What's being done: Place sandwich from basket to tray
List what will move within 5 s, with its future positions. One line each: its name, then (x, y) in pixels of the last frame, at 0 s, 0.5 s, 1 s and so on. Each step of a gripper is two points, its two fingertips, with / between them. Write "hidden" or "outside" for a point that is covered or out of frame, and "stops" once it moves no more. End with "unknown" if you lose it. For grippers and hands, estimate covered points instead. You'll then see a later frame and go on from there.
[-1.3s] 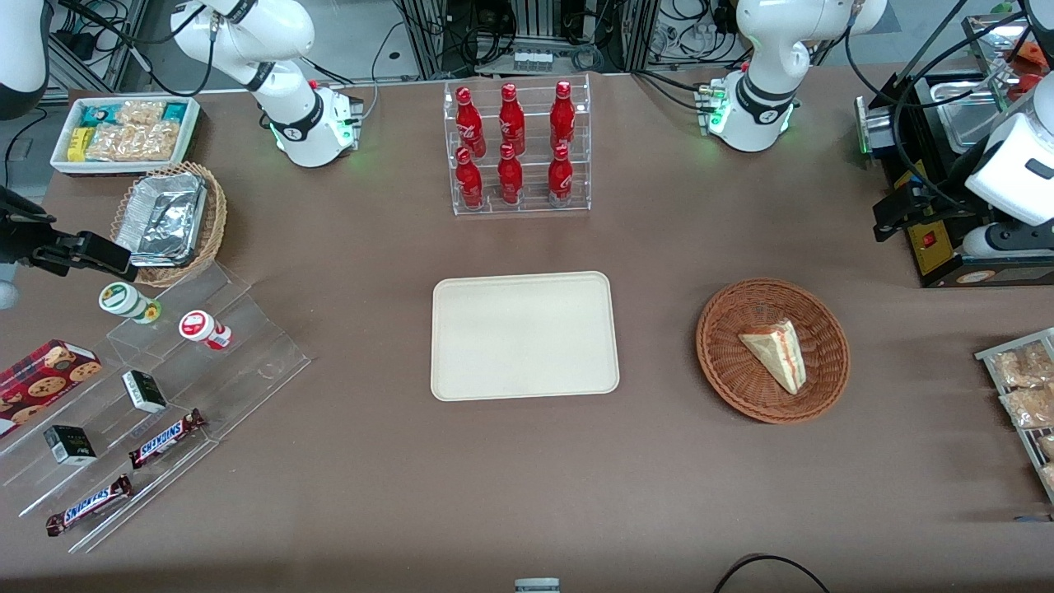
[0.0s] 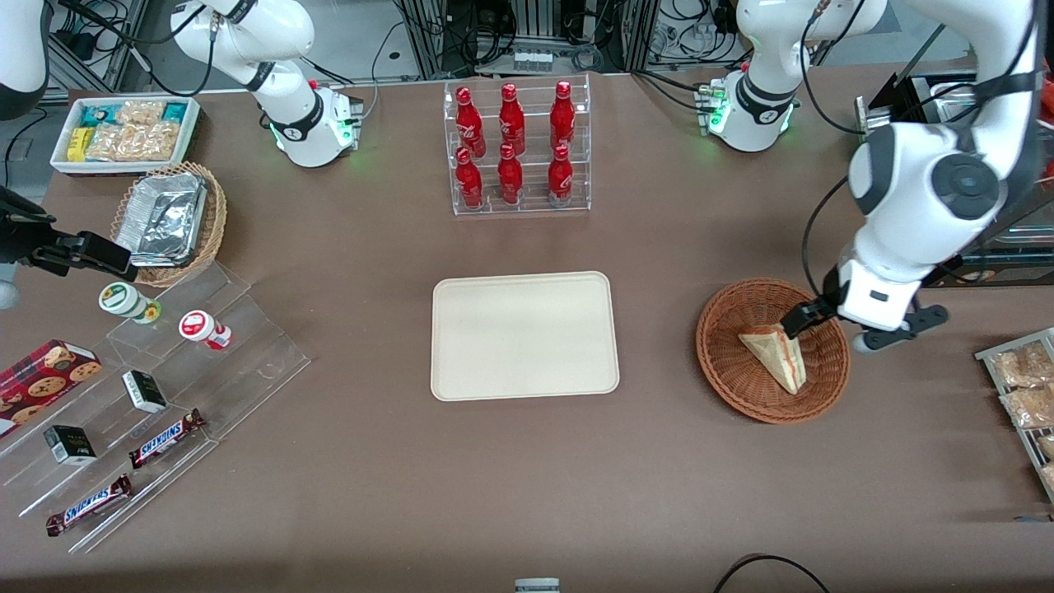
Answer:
wrapped triangular sandwich: (777, 354) (777, 354) (777, 354) (780, 357) (792, 357) (719, 351) (642, 344) (571, 340) (530, 338) stops
gripper: (792, 334)/(837, 316) (773, 330)/(813, 311) (761, 338)/(798, 321) (770, 343)/(791, 332) (788, 340)/(798, 335) (751, 314)/(760, 312) (647, 311)/(655, 311) (562, 315)/(570, 315) (528, 317)/(536, 317) stops

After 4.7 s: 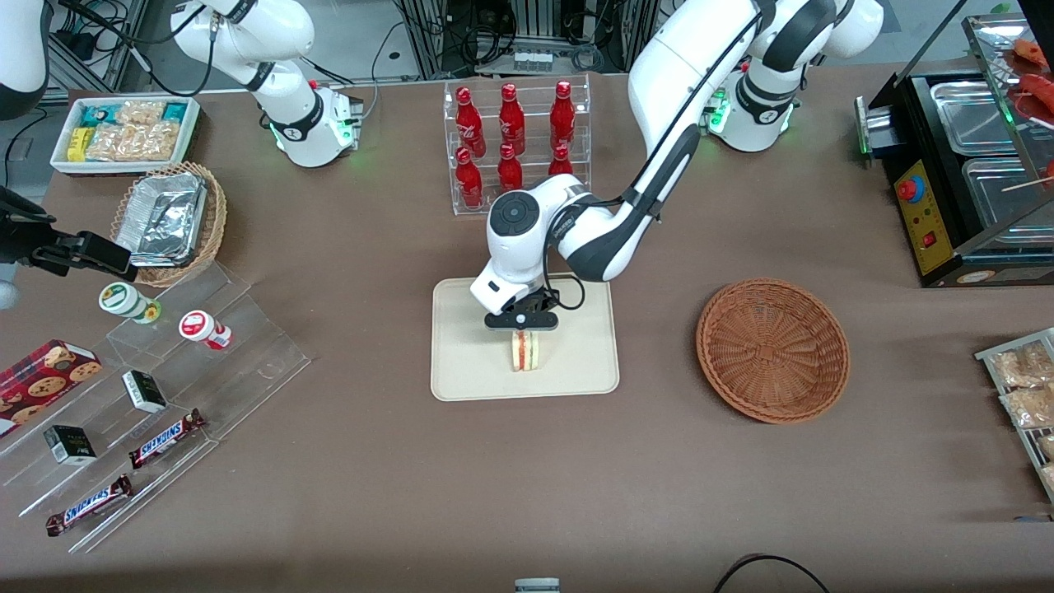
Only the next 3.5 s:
gripper: (523, 317)/(530, 317) (512, 319)/(536, 318) (522, 322)/(572, 315) (608, 323)/(664, 309) (704, 302)/(766, 290) (817, 279)/(884, 273) (873, 250)/(940, 246) (869, 230)/(936, 226)

